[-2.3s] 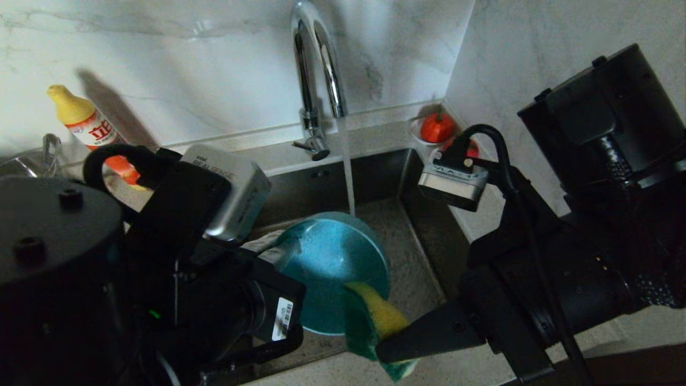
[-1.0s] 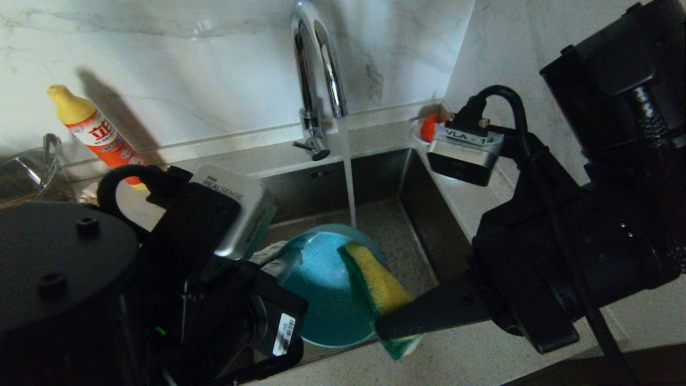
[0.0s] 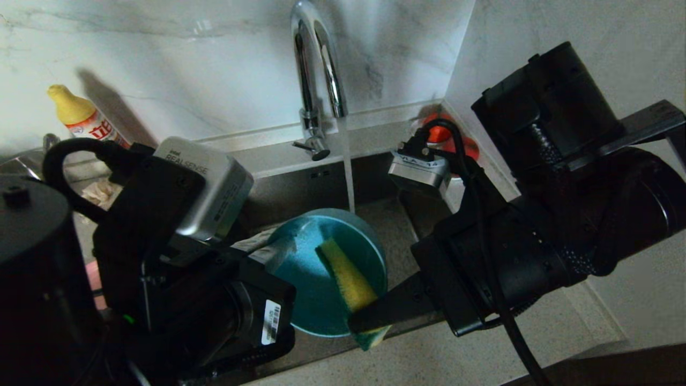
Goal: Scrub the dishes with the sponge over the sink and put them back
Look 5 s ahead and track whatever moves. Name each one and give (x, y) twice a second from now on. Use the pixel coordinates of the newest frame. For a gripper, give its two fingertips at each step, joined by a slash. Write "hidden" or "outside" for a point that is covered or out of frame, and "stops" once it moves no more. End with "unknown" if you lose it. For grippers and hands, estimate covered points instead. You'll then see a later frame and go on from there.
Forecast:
blue bowl: (324, 272) (323, 274) (321, 276) (320, 275) (319, 268) (319, 261) (317, 259) (313, 271) (312, 277) (311, 272) (309, 268)
yellow and green sponge: (354, 293) (357, 282) (361, 271) (360, 269) (350, 287) (339, 304) (342, 310) (350, 285) (341, 253) (338, 260) (349, 272)
robot's left gripper: (283, 242)/(285, 243) (288, 236)/(291, 237) (281, 250)/(283, 251) (278, 244)/(280, 245) (280, 234)/(283, 235) (280, 234)/(283, 235) (274, 222)/(276, 223) (275, 241)/(278, 242) (274, 242)/(276, 243) (274, 235)/(276, 236) (271, 232)/(273, 233)
robot's right gripper: (354, 325)/(355, 324) (344, 343)/(345, 342) (353, 303)/(354, 303) (382, 287)/(383, 287) (358, 325)/(359, 325) (342, 343)/(343, 342) (353, 353)/(354, 352) (361, 318)/(363, 317) (339, 272)/(341, 272) (337, 290)/(339, 289) (350, 306)/(352, 306)

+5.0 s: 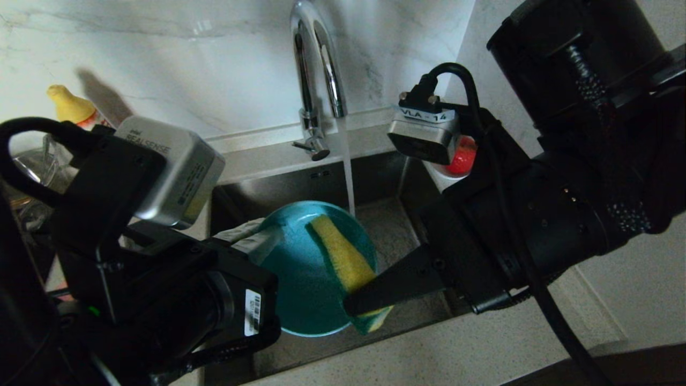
blue bowl: (309, 268) (306, 266) (303, 264) (299, 259) (296, 249) (300, 249) (299, 265) (293, 304) (308, 289) (318, 261) (327, 236)
yellow and green sponge: (349, 272) (347, 260) (345, 247) (349, 243) (352, 266) (337, 294) (363, 304) (449, 305) (525, 251) (552, 217) (549, 217)
robot's left gripper: (271, 232)/(273, 233) (267, 232)/(269, 233) (267, 229)/(269, 230) (260, 222)/(262, 223) (257, 210)/(259, 211) (263, 210)/(265, 211) (261, 226)/(263, 227) (256, 272)/(258, 273) (280, 271)/(282, 272) (289, 253)/(291, 253) (295, 232)/(296, 232)
robot's right gripper: (350, 306)/(352, 306) (351, 248)/(352, 248) (338, 249)/(340, 249) (360, 265)/(362, 265) (366, 310)/(367, 310) (324, 335)/(326, 334) (370, 362)/(371, 360) (465, 377)/(466, 375) (559, 300)/(558, 299) (587, 258)/(585, 258) (573, 261)/(572, 261)

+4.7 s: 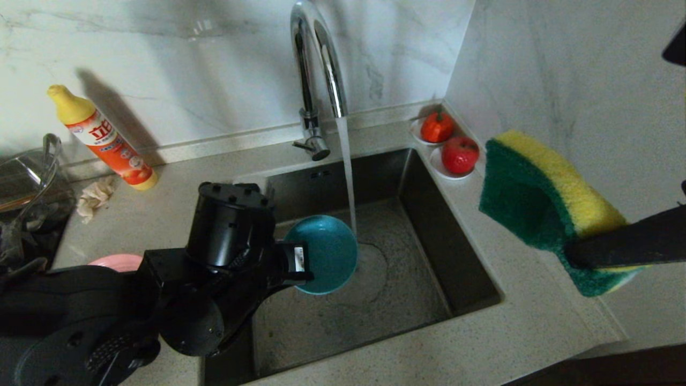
blue bowl: (319, 254) (330, 230) (335, 214) (331, 200) (332, 195) (333, 194) (333, 199) (333, 204) (328, 216) (301, 233) (274, 231)
yellow and green sponge: (556, 212) (547, 217) (543, 214) (544, 221) (541, 227) stops
robot's left gripper: (288, 248)/(289, 248) (300, 226)/(302, 226) (305, 215)/(306, 215) (301, 202)/(303, 202) (304, 198)/(305, 198) (304, 201)/(305, 201) (303, 211)/(305, 211) (305, 210)/(307, 210) (301, 213)/(302, 213) (271, 230)/(272, 230) (241, 221)/(242, 222)
robot's right gripper: (584, 257)/(583, 257) (569, 265)/(568, 265) (564, 257)/(563, 257) (563, 265)/(562, 265) (560, 272)/(559, 272) (564, 271)/(563, 271) (563, 268)/(562, 268) (563, 271)/(562, 270) (565, 274)/(564, 274) stops

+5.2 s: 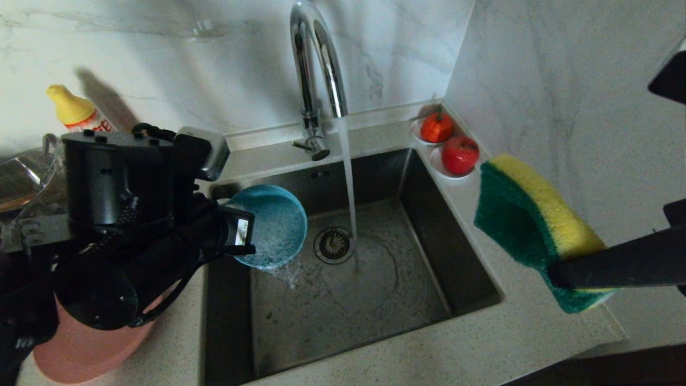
blue bowl: (265, 226) (258, 214) (252, 201) (243, 188) (230, 173) (218, 159) (217, 162) (215, 166) (215, 172) (227, 201) (226, 229)
yellow and green sponge: (541, 232) (533, 227) (525, 222) (520, 216) (517, 210) (515, 203) (516, 201) (517, 201) (519, 205) (526, 216) (529, 222)
robot's left gripper: (234, 208)/(236, 209) (226, 188)/(228, 189) (222, 171)/(224, 172) (215, 156)/(217, 158) (210, 152)/(212, 153) (191, 125)/(193, 127) (190, 131)/(192, 132) (191, 132)/(192, 134) (179, 130)/(181, 131) (203, 167)/(204, 168) (206, 206)/(208, 207)
robot's right gripper: (564, 276)/(563, 276) (555, 274)/(554, 274) (542, 260)/(542, 260) (530, 251)/(530, 251) (525, 242)/(525, 242) (527, 239)/(526, 239) (527, 236)/(527, 237) (529, 234)/(529, 234) (529, 241)/(528, 241) (540, 254)/(540, 254) (543, 258)/(543, 258)

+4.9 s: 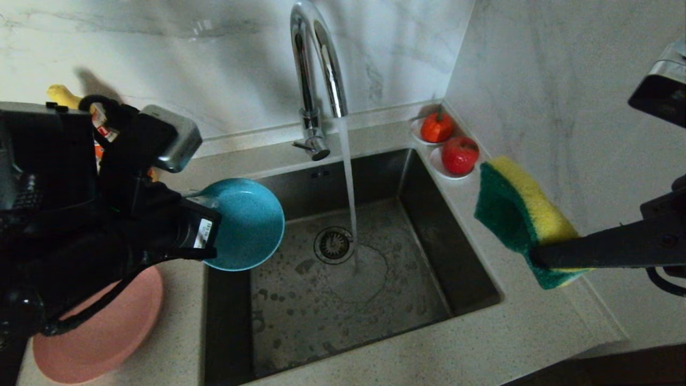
blue bowl: (238, 224) (152, 257) (65, 290) (5, 328) (9, 314) (22, 283) (26, 278) (27, 268) (4, 257) (24, 272) (32, 266)
yellow and green sponge: (528, 222) (533, 221) (537, 220) (536, 220) (521, 215) (510, 215) (507, 217) (509, 217) stops
robot's left gripper: (209, 201)/(211, 201) (152, 224)/(154, 224) (25, 281)/(27, 280) outside outside outside outside outside outside outside outside
robot's right gripper: (543, 258)/(543, 258) (544, 258)/(544, 258) (552, 257)/(552, 257) (548, 256)/(548, 256) (530, 245)/(530, 246) (518, 245)/(518, 245) (516, 247)/(517, 247) (518, 246)/(518, 246) (519, 247)/(519, 248) stops

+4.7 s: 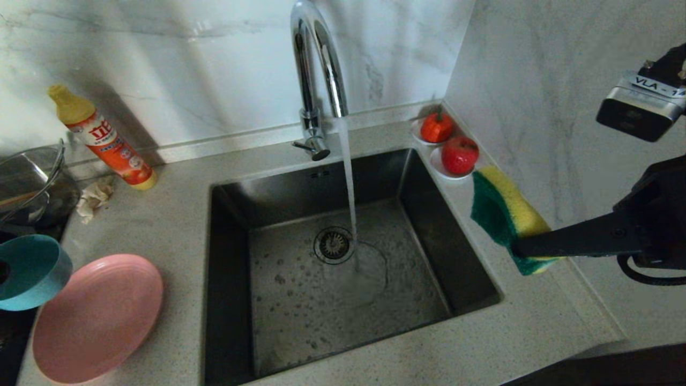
blue bowl: (29, 272) (35, 260) (40, 248) (45, 235) (56, 240) (63, 249) stops
yellow and green sponge: (513, 220) (513, 220) (514, 221) (514, 223) (517, 224) (518, 224) (521, 224) (523, 223) (524, 226) (524, 231) (523, 235)
robot's left gripper: outside outside (1, 268)/(3, 267) (10, 255)/(11, 254) (26, 261)/(28, 260) (35, 276)/(36, 275) (38, 277)/(40, 276) (22, 285)/(47, 267) (2, 281)/(51, 246) outside/(60, 256) outside/(57, 304)
robot's right gripper: (522, 249)/(523, 249) (523, 249)/(523, 250) (523, 249)/(523, 250) (523, 251)/(524, 252) (524, 253)/(524, 253) (526, 252)/(526, 252) (529, 252)/(529, 252) (533, 253)/(533, 253) (533, 255)/(534, 255) (534, 260)/(534, 260) (534, 266)/(534, 266)

